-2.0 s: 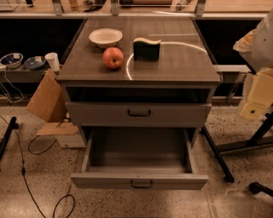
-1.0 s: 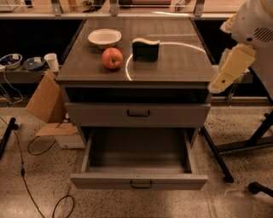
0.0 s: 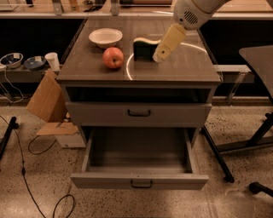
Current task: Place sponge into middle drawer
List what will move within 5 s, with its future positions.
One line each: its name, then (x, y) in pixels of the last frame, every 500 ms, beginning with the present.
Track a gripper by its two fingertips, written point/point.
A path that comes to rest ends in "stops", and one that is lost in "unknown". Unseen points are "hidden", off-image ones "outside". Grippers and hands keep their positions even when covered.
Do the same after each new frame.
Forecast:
robot gripper: (157, 60)/(157, 54) (157, 63)/(157, 56) (160, 70)/(160, 61) (161, 70)/(161, 61) (157, 69)/(157, 59) (149, 67)/(150, 56) (143, 65)/(145, 54) (141, 62)/(143, 53) (142, 59)/(144, 51) (145, 57)/(146, 50) (148, 54)/(149, 49)

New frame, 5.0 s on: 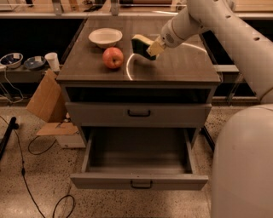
green and yellow sponge: (145, 47) (159, 43) (173, 47) (186, 60) (197, 80) (201, 98) (201, 105) (197, 115) (192, 135) (185, 145) (177, 150)
robot gripper: (148, 54)/(149, 49) (163, 49)/(164, 45) (178, 53)/(179, 50) (193, 66)/(193, 62) (204, 86)/(203, 81) (208, 103)/(208, 98) (208, 110)/(208, 106) (204, 120)/(204, 116) (199, 140)/(198, 135) (191, 150)/(191, 146) (183, 155)/(183, 150)

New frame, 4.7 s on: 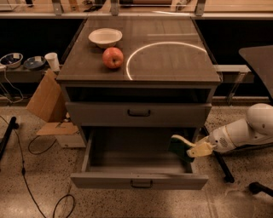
green and yellow sponge: (183, 148) (176, 151) (173, 152) (173, 153) (174, 154) (175, 155) (176, 157) (177, 159) (177, 165) stops
robot gripper: (188, 153)/(188, 149) (181, 155)/(181, 151) (177, 156)/(178, 152) (177, 156)/(177, 151) (177, 157)/(178, 153) (178, 158)/(178, 154) (178, 160)/(179, 156) (178, 161)/(179, 156) (174, 161)/(177, 155) (173, 161)/(178, 153) (176, 160)/(181, 152)

